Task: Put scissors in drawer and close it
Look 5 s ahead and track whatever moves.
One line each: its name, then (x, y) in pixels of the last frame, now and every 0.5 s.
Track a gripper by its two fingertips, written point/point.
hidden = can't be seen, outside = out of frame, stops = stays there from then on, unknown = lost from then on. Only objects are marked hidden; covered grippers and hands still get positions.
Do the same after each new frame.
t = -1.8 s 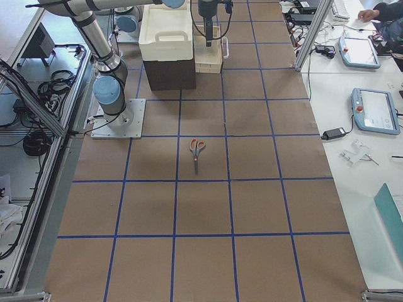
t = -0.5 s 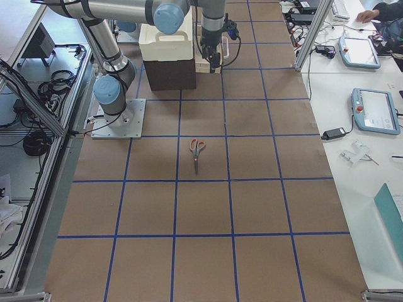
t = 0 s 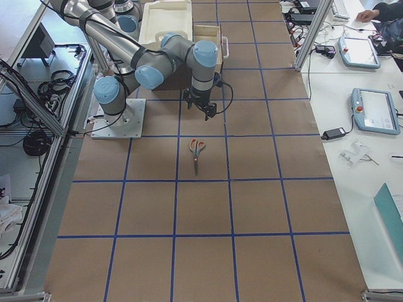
orange-handled scissors: (197, 155) (197, 155) (197, 155) (197, 155) (197, 155) (197, 156) (197, 156) (198, 155) (208, 146) (214, 117) (218, 82)
robot's right gripper: (191, 108)/(207, 119) (186, 136)/(204, 142) (185, 154)/(204, 155) (185, 156)/(203, 156) (186, 155)/(202, 154) (189, 156)/(200, 155) (192, 157)/(198, 157) (194, 158)/(200, 158) (204, 146)/(211, 146) (215, 127)/(222, 127) (218, 84)/(225, 85)

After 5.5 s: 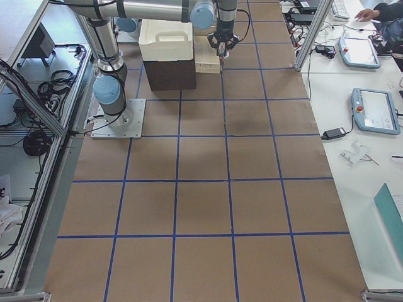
orange-handled scissors: (222, 49) (216, 35) (212, 35) (209, 36) (207, 40) (207, 47) stops
robot's left gripper: outside outside outside outside outside outside outside outside outside (212, 9)/(224, 15) (210, 22)/(223, 29)
robot's right gripper: (218, 54)/(224, 55) (213, 37)/(219, 38) (209, 35)/(214, 35) (205, 37)/(210, 37) (203, 35)/(215, 36) (207, 32)/(225, 34) (210, 32)/(225, 40) (210, 29)/(217, 40) (210, 28)/(213, 39) (212, 27)/(213, 39) (216, 25)/(217, 37)

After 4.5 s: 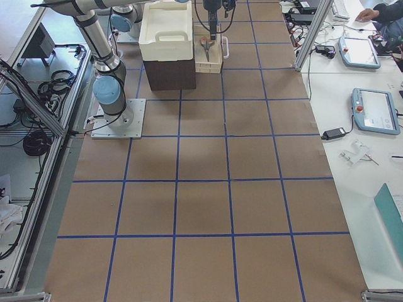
robot's left gripper: (213, 10)/(225, 16) (209, 23)/(223, 29) (208, 28)/(223, 33) (205, 34)/(220, 38) (200, 34)/(215, 37) (205, 26)/(220, 31) (216, 21)/(223, 31) (227, 29)/(230, 38) (228, 35)/(230, 45) (226, 39)/(228, 48) (224, 37)/(226, 46)

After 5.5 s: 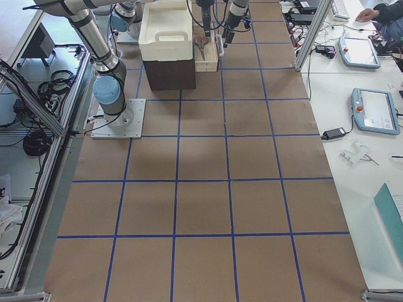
wooden drawer with white handle: (205, 48) (203, 48) (202, 48) (198, 48) (195, 48) (194, 48) (192, 48) stops
robot's left gripper: (221, 35)/(223, 45) (217, 33)/(218, 43) (213, 33)/(215, 43) (209, 31)/(210, 41) (205, 29)/(206, 40) (201, 27)/(202, 38) (202, 28)/(203, 38) (201, 30)/(203, 41) (199, 31)/(200, 41) (197, 29)/(198, 39) (200, 23)/(202, 34)

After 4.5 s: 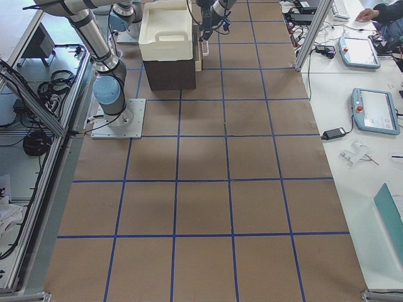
wooden drawer with white handle: (190, 48) (190, 48) (190, 48) (190, 48) (190, 48) (190, 48) (188, 48) (186, 48) (184, 48) stops
robot's left gripper: (197, 28)/(198, 39) (201, 23)/(202, 34) (204, 20)/(205, 30) (205, 18)/(206, 28) (206, 21)/(205, 31) (204, 22)/(204, 32) (203, 23)/(203, 32) (200, 22)/(200, 32) (196, 21)/(196, 31) (191, 19)/(191, 29) (200, 12)/(201, 22)

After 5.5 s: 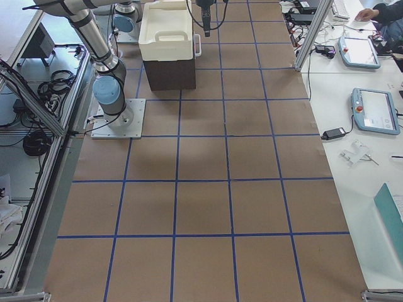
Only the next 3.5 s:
robot's left gripper: outside/(212, 1) outside outside outside outside outside outside outside

